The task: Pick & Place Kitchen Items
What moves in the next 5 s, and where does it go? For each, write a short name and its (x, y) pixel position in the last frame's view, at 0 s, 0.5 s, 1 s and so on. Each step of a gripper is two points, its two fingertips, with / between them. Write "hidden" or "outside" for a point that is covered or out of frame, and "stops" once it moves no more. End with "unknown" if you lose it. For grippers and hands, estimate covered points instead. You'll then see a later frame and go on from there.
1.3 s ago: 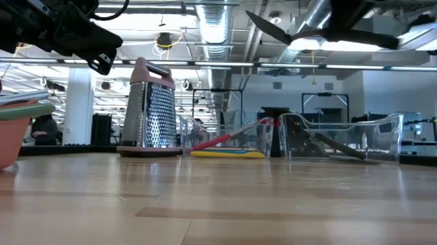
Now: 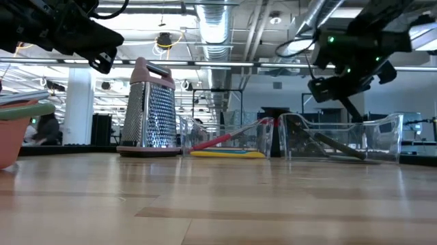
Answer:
dark serving spoon: (335, 93) (337, 123) (340, 144) (338, 143) stops
robot's left gripper: (122, 40)/(122, 40) (123, 40)/(123, 40) (122, 40)/(122, 40) (125, 28)/(125, 28) outside outside outside outside (85, 4)/(85, 4) (87, 15)/(87, 15) (91, 42)/(91, 42)
robot's right gripper: (332, 99)/(337, 98) (333, 122)/(338, 120) (310, 110)/(332, 101) (293, 47)/(302, 51) (302, 16)/(302, 16) outside outside outside outside outside (372, 36)/(372, 36)

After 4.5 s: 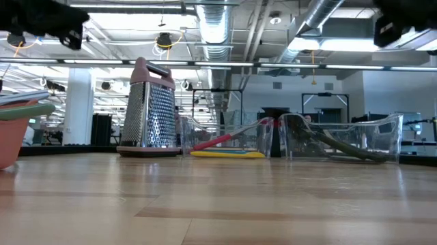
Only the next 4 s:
robot's left gripper: (87, 15)/(87, 15) (91, 42)/(91, 42) (88, 39)/(88, 39) (89, 39)/(89, 39) stops
robot's right gripper: outside (372, 36)/(372, 36) (392, 29)/(392, 29) stops

